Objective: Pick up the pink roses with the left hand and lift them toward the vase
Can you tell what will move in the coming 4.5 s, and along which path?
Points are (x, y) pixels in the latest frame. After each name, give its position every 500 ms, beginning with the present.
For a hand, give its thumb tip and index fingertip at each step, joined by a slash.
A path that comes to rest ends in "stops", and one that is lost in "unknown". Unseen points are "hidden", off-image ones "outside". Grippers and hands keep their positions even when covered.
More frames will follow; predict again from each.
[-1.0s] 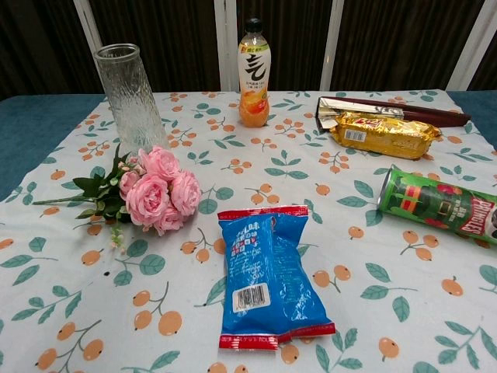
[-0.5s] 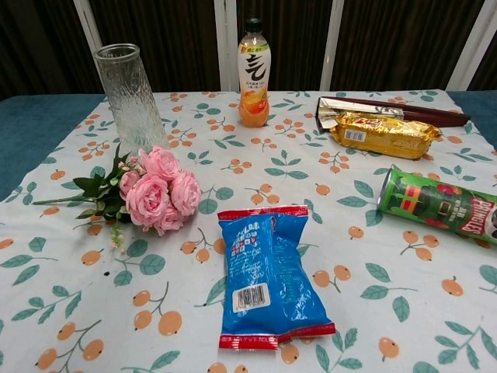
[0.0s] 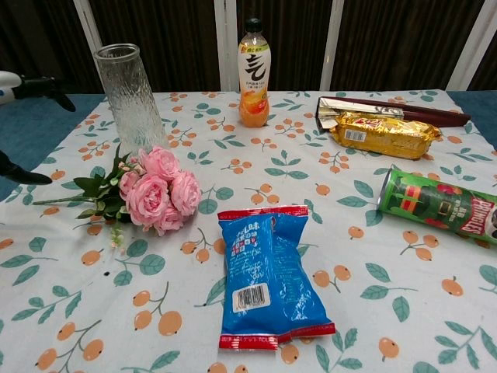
pink rose bouquet: (140, 194) (142, 194) (155, 178) (170, 93) hidden (88, 8) (134, 11) (141, 9) (151, 6) (123, 23)
left robot hand: (51, 181)/(75, 110) (116, 213)/(148, 140) (148, 198)/(170, 137) (157, 103)/(182, 50) outside outside outside outside outside outside

